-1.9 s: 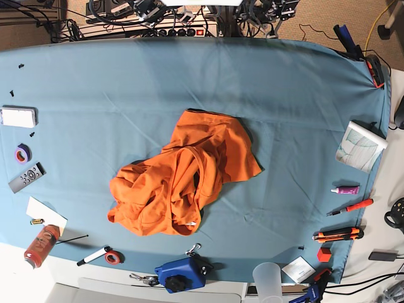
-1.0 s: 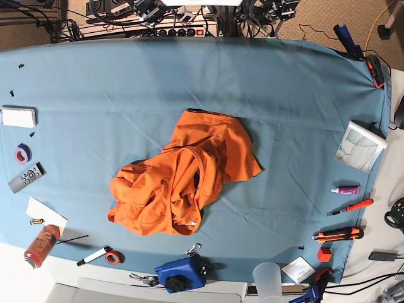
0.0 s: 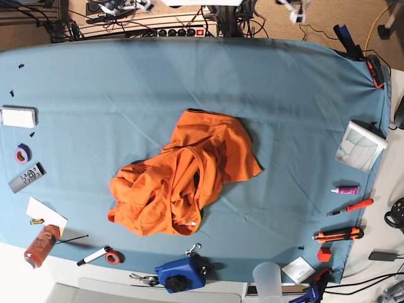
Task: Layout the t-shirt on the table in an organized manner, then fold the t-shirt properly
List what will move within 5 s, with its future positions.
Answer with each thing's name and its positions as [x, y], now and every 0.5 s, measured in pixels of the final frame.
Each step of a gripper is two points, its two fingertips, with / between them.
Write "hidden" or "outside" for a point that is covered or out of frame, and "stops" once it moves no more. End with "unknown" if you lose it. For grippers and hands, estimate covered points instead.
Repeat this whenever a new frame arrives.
robot's left gripper: [279, 4]/[279, 4] outside [300, 3]/[300, 3] [302, 64]/[301, 63] [313, 126]/[298, 120] [317, 135]/[303, 131] [317, 135]/[303, 131] [317, 135]/[303, 131] [313, 135]/[299, 130] [247, 136]/[231, 124] [246, 147]/[228, 135]
robot's right gripper: outside outside [100, 22]/[100, 22] [70, 85]/[70, 85] [74, 114]/[60, 121] [154, 134]/[142, 145] [187, 153]/[177, 163] [160, 175]/[160, 175] [94, 228]/[93, 228] [54, 192]/[54, 192] [90, 176]/[80, 177]

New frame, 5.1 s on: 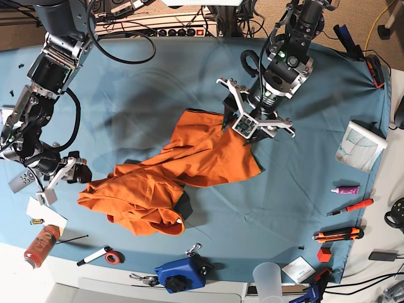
orange t-shirt: [178, 174] [178, 174] [179, 174] [177, 174] [174, 174] [170, 175] [169, 192] [178, 237] [191, 238] [201, 209] [201, 205]
robot's left gripper: [246, 148]/[228, 136] [246, 148]/[228, 136] [246, 146]/[228, 134] [241, 148]/[224, 134] [243, 194]/[230, 181] [250, 181]/[237, 170] [239, 174]/[238, 174] outside [304, 294]/[303, 293] [314, 199]/[313, 199] [290, 154]/[289, 154]
robot's right gripper: [92, 172]/[82, 173] [86, 190]/[75, 189] [123, 192]/[117, 192] [80, 224]/[80, 224] [80, 209]/[80, 209] [72, 207]/[71, 207] [59, 213]/[59, 213] [37, 270]/[36, 270] [31, 261]/[31, 260] [46, 205]/[46, 205] [56, 141]/[56, 141]

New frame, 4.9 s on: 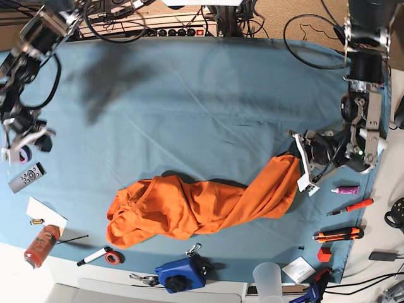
orange t-shirt: [201, 205] [201, 205] [201, 205] [201, 205] [201, 205] [189, 208] [179, 219] [192, 251] [203, 277] [199, 229] [193, 205]
robot's left gripper: [293, 155]/[292, 155] [285, 154]/[284, 153] [285, 154]/[284, 153] [285, 155]/[284, 155] [285, 156]/[284, 155] [285, 167]/[284, 166] [299, 234]/[298, 234] outside outside [299, 228]/[298, 228] [301, 185]/[300, 185]
robot's right gripper: [52, 148]/[52, 148] [99, 153]/[89, 154] [151, 190]/[139, 191] [161, 181]/[150, 182] [166, 185]/[165, 185] [122, 251]/[121, 251] [82, 252]/[81, 252] [68, 300]/[67, 299] outside [89, 245]/[88, 245] [89, 164]/[88, 164]

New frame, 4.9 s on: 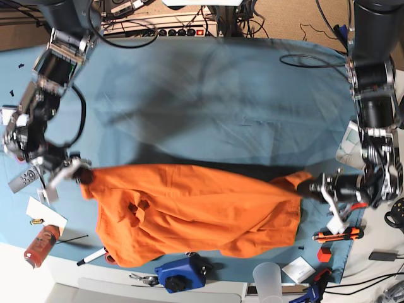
orange t-shirt: [194, 210] [191, 185] [189, 158] [189, 158] [189, 158] [189, 158] [189, 157] [191, 160] stops
robot's left gripper: [300, 196]/[299, 196] [304, 150]/[303, 149] [304, 105]/[303, 105] stops
robot's right gripper: [93, 178]/[92, 178] [73, 137]/[72, 136] [73, 110]/[73, 110] [64, 128]/[58, 129] [123, 148]/[112, 152] [134, 140]/[123, 145] [126, 138]/[124, 139] [123, 148]/[121, 149] [128, 149]/[119, 153] [121, 152]/[120, 153] [99, 125]/[98, 125]

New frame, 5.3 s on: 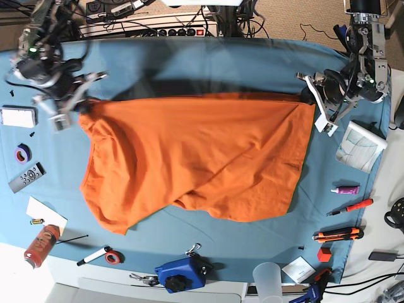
orange t-shirt: [193, 156] [193, 140] [191, 130] [179, 174] [177, 273] [172, 281] [190, 192] [191, 158] [190, 140] [192, 128] [191, 138]
robot's left gripper: [305, 103]/[304, 102] [305, 91]/[304, 91] [308, 59]/[307, 58] [318, 193]/[317, 192] outside [342, 262]/[341, 262] [327, 150]/[327, 150] [322, 104]/[321, 104] [322, 87]/[321, 87] [335, 66]/[334, 66] [342, 104]/[341, 104]
robot's right gripper: [93, 103]/[92, 103] [97, 71]/[96, 72] [84, 58]/[83, 59] [29, 175]/[28, 175] outside [34, 277]/[33, 277] [58, 152]/[57, 152] [67, 90]/[66, 90] [72, 61]/[71, 61] [74, 61]/[73, 61] [65, 97]/[65, 97]

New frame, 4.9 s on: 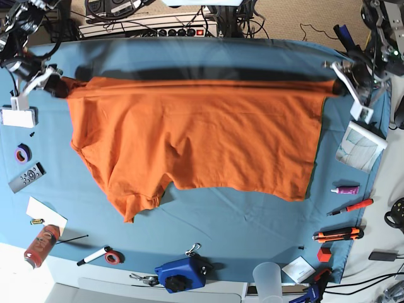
orange t-shirt: [191, 137] [192, 143] [187, 148] [187, 148] [187, 148] [188, 148] [188, 148] [188, 148] [188, 148] [189, 146] [191, 143]
robot's left gripper: [340, 94]/[339, 94] [343, 128]/[342, 128] [323, 154]/[322, 153] [325, 163]/[307, 156] [362, 131]/[343, 128] [385, 110]/[367, 108] [380, 113]/[363, 111] [323, 114]/[307, 111] [311, 116]/[298, 116] [316, 110]/[314, 110] [320, 89]/[319, 89]
robot's right gripper: [68, 88]/[68, 88] [74, 113]/[74, 113] [76, 132]/[75, 132] [79, 138]/[71, 138] [38, 142]/[32, 140] [85, 100]/[78, 99] [103, 113]/[97, 113] [99, 111]/[98, 111] [100, 110]/[99, 110] [70, 110]/[69, 110] [62, 98]/[61, 98]

